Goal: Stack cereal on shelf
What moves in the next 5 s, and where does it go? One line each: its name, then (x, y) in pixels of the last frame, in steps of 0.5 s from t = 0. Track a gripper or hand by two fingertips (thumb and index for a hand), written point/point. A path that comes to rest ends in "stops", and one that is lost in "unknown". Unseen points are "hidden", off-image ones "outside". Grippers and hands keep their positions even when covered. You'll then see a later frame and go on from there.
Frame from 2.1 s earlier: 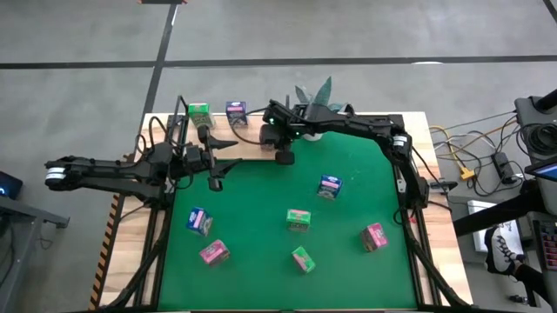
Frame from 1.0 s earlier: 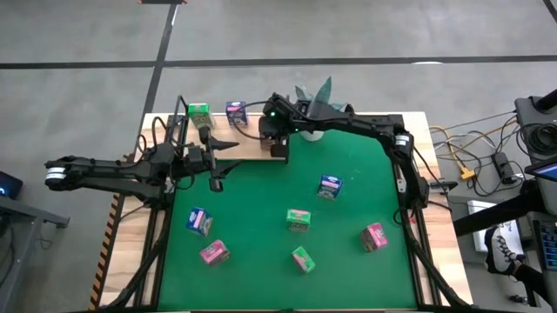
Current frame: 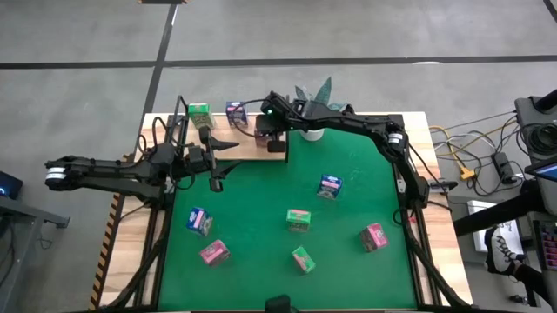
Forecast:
pink cereal box: (265, 135) (265, 135) (265, 135) (265, 135) (265, 135) (265, 135) (264, 134) (264, 132) (265, 127) stops
robot's left gripper: (240, 144)/(243, 158) (240, 144)/(243, 158) (240, 144)/(243, 159) (240, 144)/(243, 159) (240, 145)/(243, 159) (244, 151)/(246, 165) (249, 158)/(249, 160) (248, 156)/(248, 156) stops
robot's right gripper: (264, 127)/(264, 127) (266, 124)/(266, 124) (262, 128)/(262, 128) (261, 139)/(261, 138) (263, 137)/(263, 136) (269, 136)/(269, 136) (261, 125)/(261, 125) (259, 129)/(259, 129) (261, 121)/(261, 121) (262, 116)/(262, 116) (267, 133)/(267, 132)

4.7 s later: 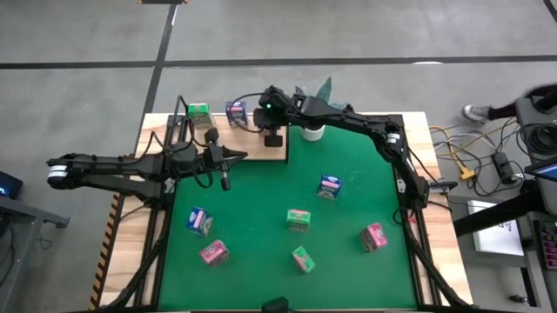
robot's right gripper: (261, 120)/(261, 120) (270, 130)/(270, 130) (271, 126)/(271, 126) (271, 122)/(271, 122) (267, 121)/(267, 121) (267, 112)/(267, 112) (270, 119)/(270, 119) (267, 115)/(267, 115) (265, 121)/(265, 121) (270, 121)/(270, 121) (270, 120)/(270, 120)

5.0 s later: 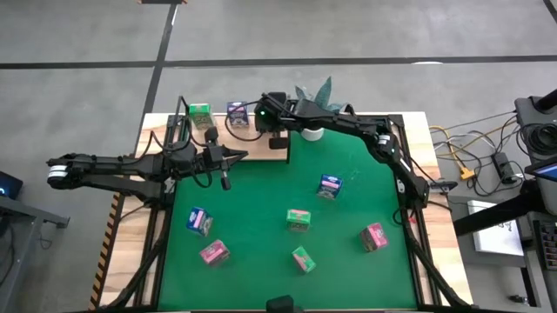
hand on the left: outside outside outside outside outside (232, 310)/(236, 296) (230, 305)/(238, 286) (231, 301)/(240, 282) (230, 298)/(238, 279) stops
robot's left gripper: (248, 152)/(248, 152) (248, 152)/(248, 152) (248, 148)/(248, 148) (264, 145)/(264, 145) (267, 131)/(267, 133) (271, 110)/(270, 122) (269, 108)/(269, 120) (271, 110)/(271, 120) (276, 104)/(276, 112) (270, 100)/(272, 107) (271, 99)/(272, 107)
robot's right gripper: (270, 120)/(270, 120) (280, 133)/(280, 133) (288, 149)/(288, 149) (304, 160)/(304, 160) (317, 164)/(317, 164) (322, 165)/(322, 165) stops

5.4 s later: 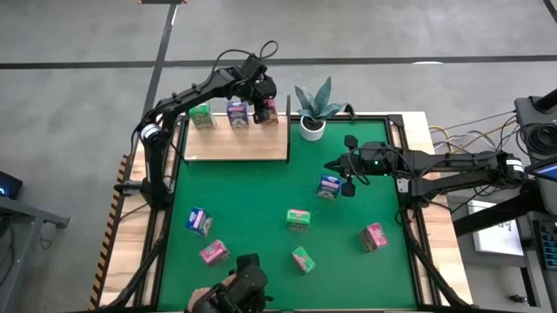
hand on the left: (227, 295)/(236, 275) (228, 294)/(237, 274) (228, 293)/(238, 273) (228, 294)/(238, 274) (229, 294)/(239, 275) (233, 295)/(242, 278) (233, 293)/(243, 275) (235, 289)/(244, 271) stops
robot's left gripper: (270, 100)/(271, 107) (271, 99)/(272, 106) (270, 101)/(272, 109) (271, 99)/(273, 110) (272, 90)/(273, 100) (271, 101)/(271, 101) (273, 101)/(273, 102) (274, 96)/(274, 97) (276, 92)/(276, 92) (275, 95)/(275, 95) (277, 97)/(277, 97)

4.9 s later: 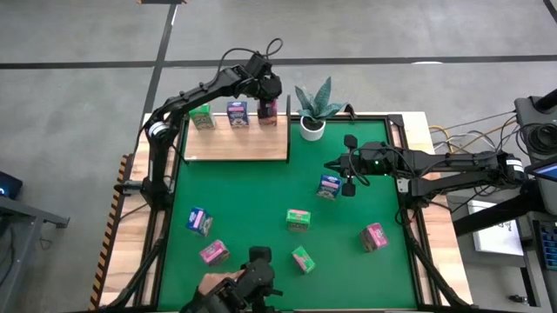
hand on the left: (238, 288)/(246, 270) (233, 293)/(241, 275) (217, 304)/(220, 287) (212, 309)/(213, 292) (214, 310)/(215, 295) (216, 311)/(215, 302) (230, 311)/(231, 302) stops
robot's left gripper: (277, 97)/(277, 97) (277, 94)/(277, 94) (256, 98)/(256, 98) (254, 106)/(254, 106) (258, 107)/(258, 107) (256, 107)/(256, 107) (266, 119)/(266, 119) (264, 113)/(264, 113) (262, 111)/(262, 111) stops

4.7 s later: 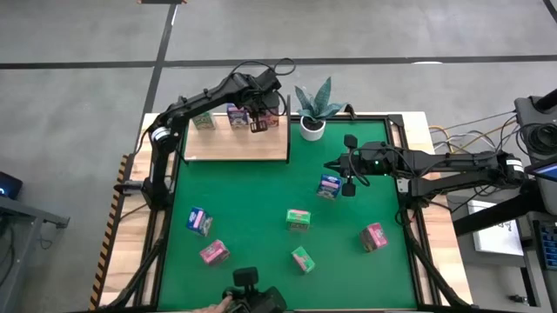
blue cereal box: (199, 221) (199, 221) (199, 221) (199, 221) (199, 221) (199, 221) hidden hidden (218, 213) (240, 173) (243, 143)
robot's left gripper: (260, 110)/(260, 110) (259, 112)/(259, 112) (268, 126)/(268, 126) (263, 160)/(263, 160) (224, 199)/(224, 199) (200, 218)/(205, 221) (186, 213)/(199, 219) (191, 213)/(202, 218) (200, 212)/(206, 216) (232, 167)/(236, 174) (233, 127)/(233, 135)

